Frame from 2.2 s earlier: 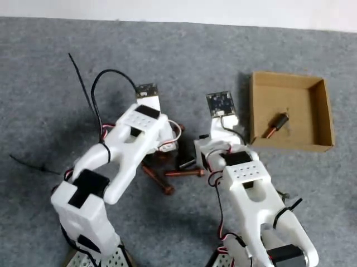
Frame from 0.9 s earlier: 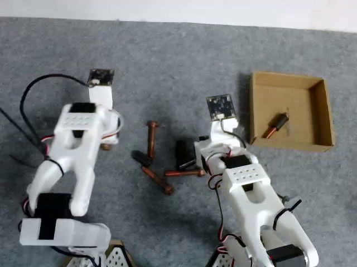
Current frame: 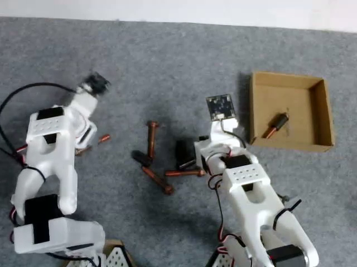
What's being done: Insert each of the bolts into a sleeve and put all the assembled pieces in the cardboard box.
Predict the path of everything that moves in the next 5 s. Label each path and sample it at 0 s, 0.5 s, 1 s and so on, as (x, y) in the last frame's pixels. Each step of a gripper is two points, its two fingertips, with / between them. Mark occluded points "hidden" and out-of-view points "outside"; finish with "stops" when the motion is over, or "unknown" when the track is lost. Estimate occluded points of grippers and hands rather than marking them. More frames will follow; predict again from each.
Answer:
copper bolt: (92, 145) hidden (95, 144) (97, 147) (101, 153) (104, 159) (104, 159) (104, 159) (104, 159) (107, 159) (103, 143)
left gripper: (85, 140)/(97, 147) (86, 153)/(99, 138) (85, 156)/(90, 140) (81, 153)/(84, 140) (77, 155)/(80, 140) (73, 157)/(77, 141) (90, 151)/(104, 153) (96, 157)/(110, 163) (98, 158)/(109, 164) (102, 158)/(109, 163) (96, 140)/(99, 147)

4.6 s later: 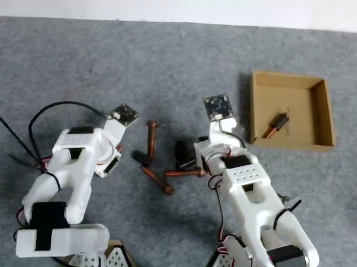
copper bolt: (108, 159) (101, 139) (81, 116) (85, 126) (85, 126) (85, 126) (85, 125) (83, 121) (83, 122) (83, 122) (78, 115)
left gripper: (103, 157)/(110, 163) (94, 136)/(96, 144) (76, 114)/(79, 122) (74, 118)/(86, 126) (77, 126)/(86, 122) (80, 133)/(89, 121) (81, 143)/(90, 131) (79, 133)/(89, 122) (78, 129)/(86, 115) (79, 128)/(82, 116) (75, 121)/(75, 112)

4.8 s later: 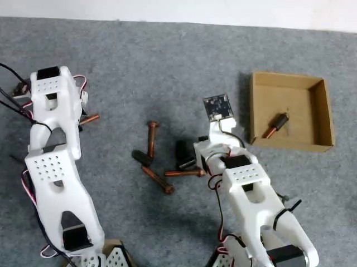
copper bolt: (83, 122) (70, 104) (59, 95) (52, 118) (89, 116) (134, 125) (143, 126) (151, 130) (152, 134) (157, 143) (168, 155)
black sleeve: (204, 142) (205, 143) (205, 144) (198, 146) (179, 145) (170, 153) (168, 155) stops
left gripper: (80, 130)/(79, 119) (67, 109)/(70, 101) (55, 97)/(62, 92) (48, 120)/(56, 113) (92, 118)/(99, 115) (136, 128)/(144, 123) (144, 129)/(153, 124) (151, 132)/(160, 128) (152, 136)/(160, 132) (157, 146)/(166, 141) (159, 152)/(187, 151)
right gripper: (210, 142)/(199, 144) (211, 142)/(199, 145) (211, 142)/(198, 146) (204, 143)/(191, 147) (185, 141)/(173, 147) (175, 147)/(164, 155) stops

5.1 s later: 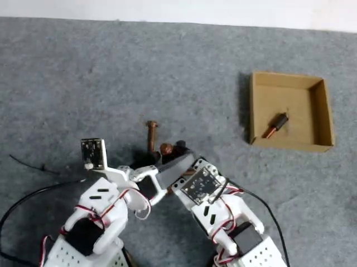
copper bolt: (171, 157) (206, 144) (241, 131) (277, 113) (289, 100) hidden (287, 130) stops
black sleeve: (170, 156) (206, 143) (241, 130) (278, 111) hidden hidden (288, 127) stops
copper bolt with black sleeve: (277, 125) hidden hidden hidden (277, 125) (271, 120) (268, 118) (274, 122) (278, 125) stops
left gripper: (160, 153)/(192, 154) (128, 144)/(151, 145) (96, 135)/(110, 136) (71, 128)/(78, 129) (71, 127)/(78, 128) (71, 127)/(78, 128) (71, 127)/(78, 128) (70, 127)/(77, 128) (68, 127)/(75, 128) stops
right gripper: (176, 150)/(165, 157) (211, 138)/(199, 143) (247, 127)/(234, 129) (284, 111)/(271, 110) (296, 100)/(284, 97) (294, 114)/(272, 110) (252, 129)/(230, 129) (203, 142)/(186, 146) (188, 148)/(171, 153) stops

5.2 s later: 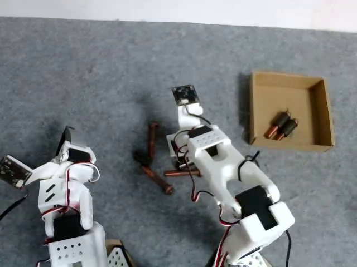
copper bolt: (152, 139) (152, 139) (152, 139) hidden hidden (149, 139) (151, 139) (148, 139) (146, 134) (146, 126) (150, 127)
black sleeve: hidden (209, 133) (209, 145) (209, 145) (208, 148) (208, 148) (207, 149) (205, 150) (194, 155) (182, 159) (177, 160)
left gripper: (67, 127)/(74, 129) (74, 128)/(80, 129) (118, 135)/(126, 133) (144, 136)/(156, 136) (145, 139)/(158, 139) (143, 133)/(155, 133) (147, 133)/(155, 133) (143, 133)/(151, 133) (140, 128)/(148, 125) (139, 119)/(147, 115) (141, 121)/(150, 117)
right gripper: (186, 148)/(174, 150) (211, 132)/(198, 134) (215, 139)/(202, 143) (215, 138)/(202, 142) (215, 141)/(201, 146) (215, 141)/(201, 146) (214, 142)/(200, 147) (211, 143)/(198, 148) (200, 147)/(188, 153) (187, 150)/(175, 158) (180, 151)/(169, 159)

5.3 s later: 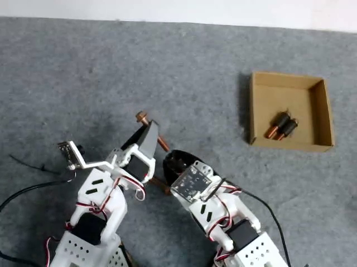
copper bolt: (153, 131) (158, 137) (158, 137) (156, 136) (157, 137) (157, 139) (157, 142) (163, 151) (170, 158) (185, 156) (205, 151)
black sleeve: (174, 162) (175, 160) (175, 161) (174, 160) (172, 165) (171, 166) (170, 167) (170, 163) (172, 160) (185, 155) (204, 149)
left gripper: (145, 125)/(154, 121) (151, 131)/(159, 126) (151, 131)/(159, 126) (148, 130)/(157, 125) (150, 130)/(158, 126) (151, 133)/(159, 129) (151, 136)/(159, 133) (158, 146)/(167, 142) (163, 152)/(185, 151) (151, 147)/(184, 141) (132, 137)/(163, 122)
right gripper: (176, 152)/(165, 162) (176, 149)/(166, 160) (175, 150)/(166, 161) (175, 150)/(165, 160) (173, 154)/(163, 164) (173, 156)/(162, 166) (172, 157)/(162, 167) (175, 155)/(164, 164) (177, 153)/(166, 161) (191, 148)/(178, 155) (211, 141)/(197, 147)

